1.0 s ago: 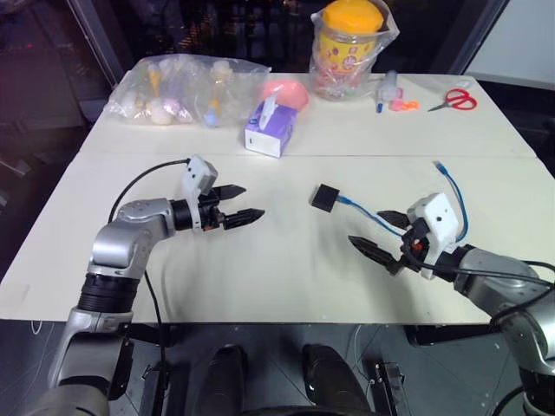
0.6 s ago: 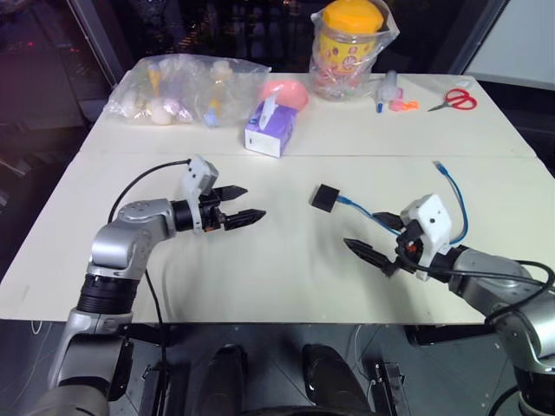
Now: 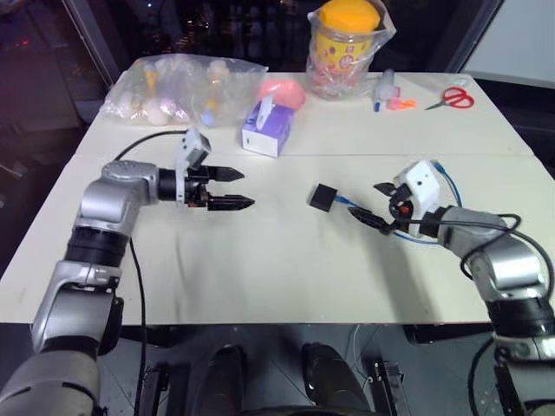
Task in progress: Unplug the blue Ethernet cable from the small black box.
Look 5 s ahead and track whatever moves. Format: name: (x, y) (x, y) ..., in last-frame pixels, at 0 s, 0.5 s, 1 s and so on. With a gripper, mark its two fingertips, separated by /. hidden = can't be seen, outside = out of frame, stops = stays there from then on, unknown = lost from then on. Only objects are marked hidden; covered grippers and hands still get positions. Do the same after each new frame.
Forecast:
small black box: (323, 198) (315, 192) (310, 192) (297, 159) (296, 159) (302, 135) (306, 133) (292, 130) (297, 137) (300, 144) (304, 152)
blue Ethernet cable: (414, 216) (405, 211) (404, 209) (387, 188) (386, 188) (382, 167) (360, 168) (355, 176) (359, 179) (362, 179) (365, 179)
left gripper: (245, 176)/(255, 201) (238, 172)/(251, 199) (254, 159)/(267, 178) (295, 147)/(301, 154) (295, 152)/(298, 156) (306, 127)/(309, 123) (309, 122)/(313, 119) (296, 120)/(299, 117) (302, 126)/(304, 124) (305, 134)/(308, 131) (308, 142)/(311, 139)
right gripper: (373, 185)/(348, 208) (337, 189)/(324, 202) (330, 189)/(328, 193) (322, 154)/(318, 160) (320, 152)/(316, 162) (364, 127)/(345, 114) (344, 124)/(340, 115) (348, 136)/(343, 129) (330, 131)/(325, 125) (327, 136)/(322, 130) (323, 141)/(320, 135)

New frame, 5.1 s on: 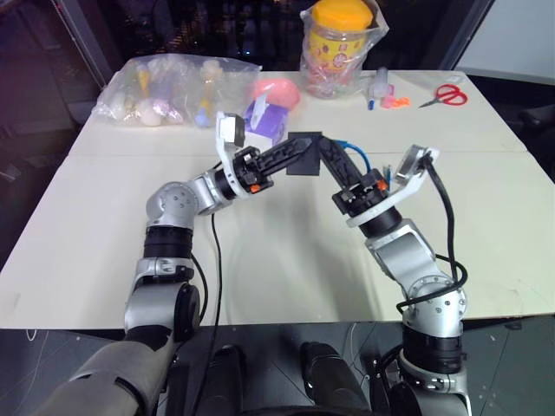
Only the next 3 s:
small black box: (304, 153) (304, 153) (304, 153) (299, 151) (292, 149) (320, 156) (314, 172)
blue Ethernet cable: (366, 179) (366, 179) (368, 179) (390, 181) (423, 184) (426, 203) (423, 213)
left gripper: (309, 143)/(312, 140) (309, 142)/(312, 140) (309, 142)/(312, 140) (304, 142)/(307, 140) (296, 142)/(299, 140) (325, 147)/(330, 149) (318, 163)/(326, 169)
right gripper: (323, 142)/(319, 136) (322, 140)/(319, 133) (325, 138)/(323, 131) (351, 140)/(347, 134) (389, 143)/(385, 138) (373, 167)/(369, 166) (356, 183)/(351, 181)

